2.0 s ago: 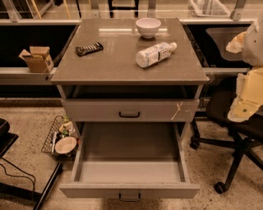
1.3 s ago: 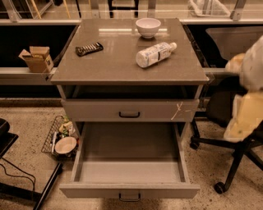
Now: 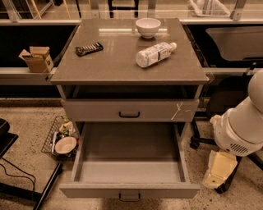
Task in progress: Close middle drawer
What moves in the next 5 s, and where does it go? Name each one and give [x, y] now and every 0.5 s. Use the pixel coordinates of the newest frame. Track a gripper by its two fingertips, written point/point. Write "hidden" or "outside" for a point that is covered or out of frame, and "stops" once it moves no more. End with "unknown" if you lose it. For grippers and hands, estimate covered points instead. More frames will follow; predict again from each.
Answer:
grey drawer with black handle: [130, 160] [130, 160] [130, 160] [130, 160] [130, 160] [130, 160] [130, 160] [130, 160] [130, 158] [130, 152] [130, 146]
robot gripper: [211, 120]/[207, 185] [202, 138]/[199, 186] [190, 169]/[189, 196] [179, 195]/[178, 207] [169, 203]/[168, 208] [163, 203]/[161, 208] [162, 203]/[159, 208] [153, 203]/[150, 208] [148, 199]/[144, 207] [148, 191]/[143, 199] [148, 180]/[143, 188]

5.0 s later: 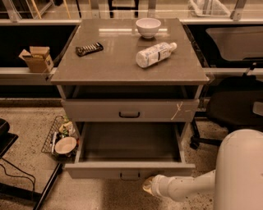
grey drawer with black handle: [130, 146] [130, 141] [130, 136] [130, 133] [130, 129] [130, 127] [130, 126] stops
robot gripper: [148, 180]/[143, 188] [148, 172]/[144, 180] [148, 164]/[144, 171] [148, 156]/[144, 163] [148, 147]/[144, 154] [148, 141]/[144, 148] [148, 140]/[144, 148] [151, 133]/[142, 158] [154, 130]/[142, 162] [153, 136]/[144, 159] [150, 148]/[148, 156]

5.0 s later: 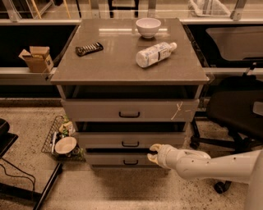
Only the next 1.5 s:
robot gripper: [150, 148]/[148, 156] [148, 150]/[145, 155] [146, 141]/[143, 146] [145, 142]/[142, 147]

